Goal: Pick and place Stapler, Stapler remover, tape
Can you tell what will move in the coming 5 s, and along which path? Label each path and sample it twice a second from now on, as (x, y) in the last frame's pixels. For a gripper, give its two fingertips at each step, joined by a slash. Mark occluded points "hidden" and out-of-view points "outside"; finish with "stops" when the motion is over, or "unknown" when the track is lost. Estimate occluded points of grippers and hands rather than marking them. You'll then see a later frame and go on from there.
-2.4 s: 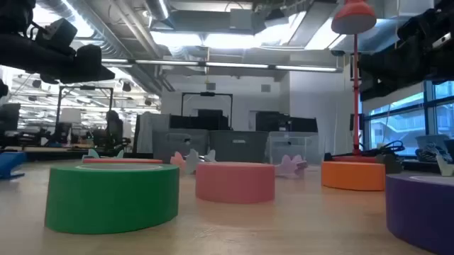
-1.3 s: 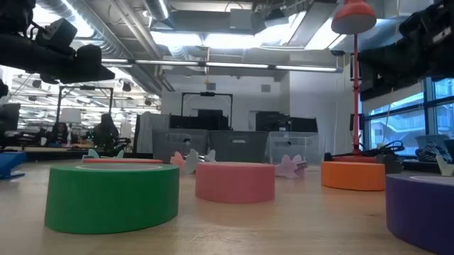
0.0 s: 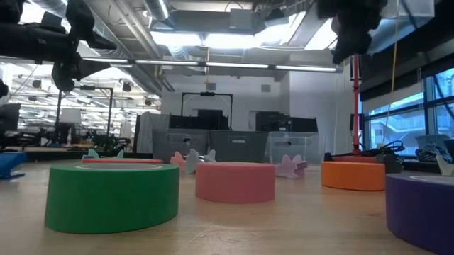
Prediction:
dark gray staple remover: (389, 164) (389, 164) (391, 164) (398, 165) (404, 166) (403, 141) (317, 95) (283, 111) (281, 140) (281, 154) (282, 158)
robot's right gripper: (335, 63)/(335, 66) (354, 94)/(349, 99) (351, 123)/(343, 127) (380, 167)/(371, 170) (385, 176)/(380, 178) (389, 157)/(386, 159) (295, 90)/(296, 92) (270, 109)/(272, 110) (274, 147)/(276, 147) (272, 151)/(279, 154) (283, 88)/(290, 100)

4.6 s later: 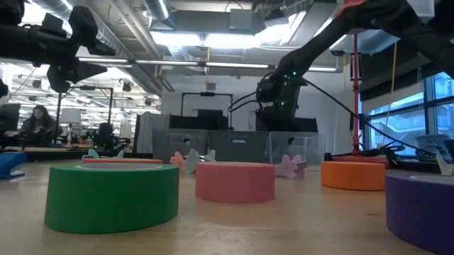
orange tape roll: (353, 176) (353, 176) (353, 176) (353, 176) (356, 175) (321, 101) (260, 61) (236, 102) (238, 139) hidden hidden
robot's right gripper: (272, 149)/(281, 152) (290, 72)/(296, 88) (336, 63)/(339, 89) (345, 127)/(354, 145) (355, 184)/(359, 185) (348, 108)/(349, 110) (258, 69)/(260, 70) (236, 107)/(236, 108) (240, 144)/(240, 145) (240, 151)/(242, 152) (239, 116)/(245, 120)

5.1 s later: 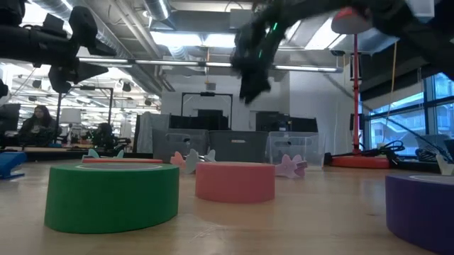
robot's left gripper: (110, 69)/(118, 54) (121, 53)/(123, 34) (109, 40)/(108, 17) (7, 89)/outside outside outside outside outside outside outside (104, 131)/(101, 131)
robot's right gripper: (241, 95)/(246, 101) (282, 17)/(285, 29) (308, 23)/(314, 29) (343, 59)/(349, 60) (343, 61)/(350, 62) (344, 61)/(350, 62) (342, 60)/(348, 62) (342, 60)/(347, 62) (342, 60)/(347, 62) (337, 60)/(343, 61) (344, 61)/(349, 62)

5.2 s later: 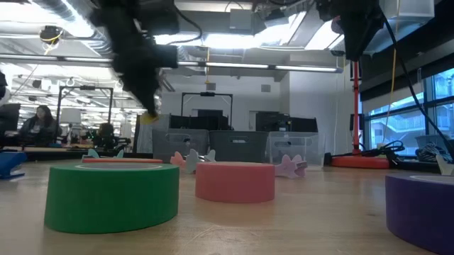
small yellow stapler: (149, 118) (184, 127) hidden hidden hidden hidden hidden hidden hidden hidden hidden
translucent gray plastic bin: (180, 147) (180, 147) (172, 145) (167, 146) (164, 146) (169, 146) (176, 147) (179, 147) (181, 147) stops
robot's left gripper: (159, 117)/(158, 117) (191, 129)/(192, 129) (192, 155)/(193, 155) (189, 147)/(194, 147) (190, 132)/(188, 134) (207, 134)/(207, 134) (198, 128)/(198, 128) (155, 103)/(155, 103) (133, 142)/(133, 142) (147, 142)/(147, 142) (115, 124)/(115, 124)

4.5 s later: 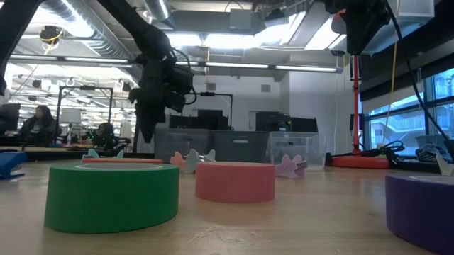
lilac staple remover: (291, 166) (291, 166) (291, 166) (291, 166) (291, 166) (291, 166) (290, 166) (295, 142) (294, 99) (296, 112) (299, 143)
robot's left gripper: (147, 142)/(147, 142) (115, 124)/(115, 124) (110, 61)/(110, 61) (144, 47)/(144, 47) (158, 40)/(159, 28) (161, 35)/(161, 23) (161, 35)/(161, 24) stops
robot's right gripper: (350, 54)/(357, 56) (353, 53)/(359, 55) (333, 38)/(339, 47) (308, 62)/(313, 80) (294, 111)/(297, 125) (281, 148)/(284, 153) (281, 172)/(283, 173) (285, 170)/(286, 171) (287, 80)/(290, 83) (290, 118)/(292, 119) (295, 151)/(297, 152)

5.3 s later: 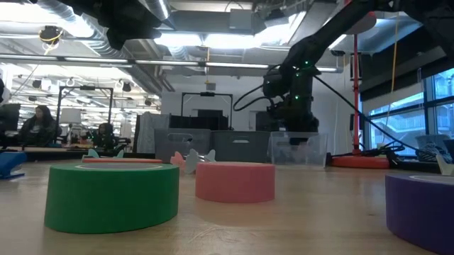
lilac staple remover: (300, 152) (309, 160) stops
red tape roll: (122, 174) (122, 174) (122, 174) (122, 174) (123, 174) (151, 135) (181, 105) (223, 109) hidden hidden hidden
robot's left gripper: (161, 36)/(162, 27) (160, 32)/(158, 20) (122, 65)/(109, 49) (138, 117)/(121, 104) (137, 174)/(118, 171) (134, 172)/(130, 172) (204, 94)/(203, 94) (235, 100)/(235, 100) (242, 125)/(242, 125) (249, 139)/(248, 139) (250, 148)/(249, 149)
robot's right gripper: (292, 150)/(299, 151) (282, 110)/(292, 118) (300, 41)/(310, 52) (301, 42)/(312, 51) (300, 42)/(312, 51) (300, 42)/(312, 51) (303, 43)/(314, 53) (306, 45)/(317, 54) (311, 49)/(322, 56) stops

